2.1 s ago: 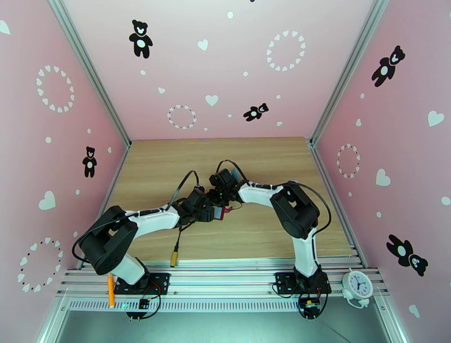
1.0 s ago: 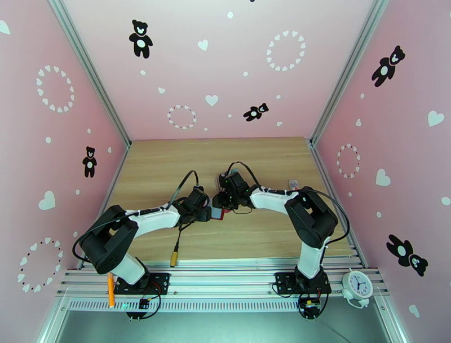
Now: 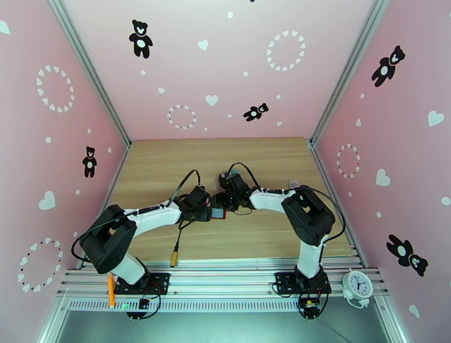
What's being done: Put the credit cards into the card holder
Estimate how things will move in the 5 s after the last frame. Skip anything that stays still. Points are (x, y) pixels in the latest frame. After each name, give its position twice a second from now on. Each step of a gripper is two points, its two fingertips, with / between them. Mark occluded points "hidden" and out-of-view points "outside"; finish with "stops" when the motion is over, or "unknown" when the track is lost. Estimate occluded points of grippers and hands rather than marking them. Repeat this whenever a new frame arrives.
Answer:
left gripper: (211, 215)/(211, 210) (204, 210)/(205, 206) (202, 207)/(203, 203) (208, 197)/(208, 192) (216, 179)/(216, 174) (219, 181)/(219, 176) (220, 184)/(220, 180) stops
right gripper: (212, 204)/(212, 200) (212, 203)/(212, 198) (215, 198)/(215, 194) (223, 190)/(223, 185) (233, 179)/(232, 174) (237, 176)/(235, 171) (237, 174)/(234, 169) (235, 176)/(231, 171) (233, 178)/(229, 174) stops

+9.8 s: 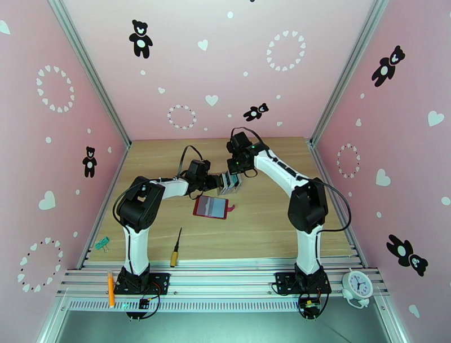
teal credit card: (235, 176) (232, 178) (229, 190) (222, 196) (216, 201) (213, 205) stops
left gripper: (221, 184)/(221, 180) (219, 182)/(219, 178) (216, 182)/(216, 178) (210, 192)/(210, 188) (203, 202)/(203, 198) (201, 207)/(201, 203) stops
right gripper: (232, 171)/(230, 170) (234, 174)/(233, 172) (232, 187)/(232, 185) (226, 193)/(226, 191) (220, 199)/(220, 197) (218, 203)/(218, 201) stops

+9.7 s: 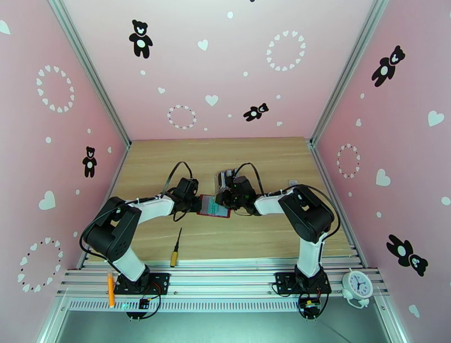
right gripper: (216, 202)/(216, 200) (215, 204)/(215, 202) (215, 206)/(215, 204) (214, 205)/(214, 203) (211, 206)/(211, 203) (209, 206)/(209, 204) (214, 206)/(214, 203) (213, 207)/(213, 204) (211, 209)/(211, 206) (210, 209)/(210, 207) (212, 206)/(212, 203)

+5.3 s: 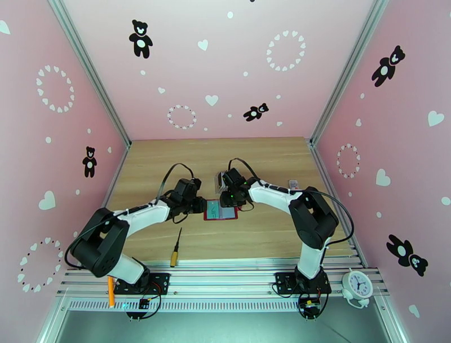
left gripper: (206, 207)/(206, 203) (212, 216)/(212, 212) (211, 218)/(211, 214) (211, 218)/(211, 214) (214, 217)/(214, 213) stops

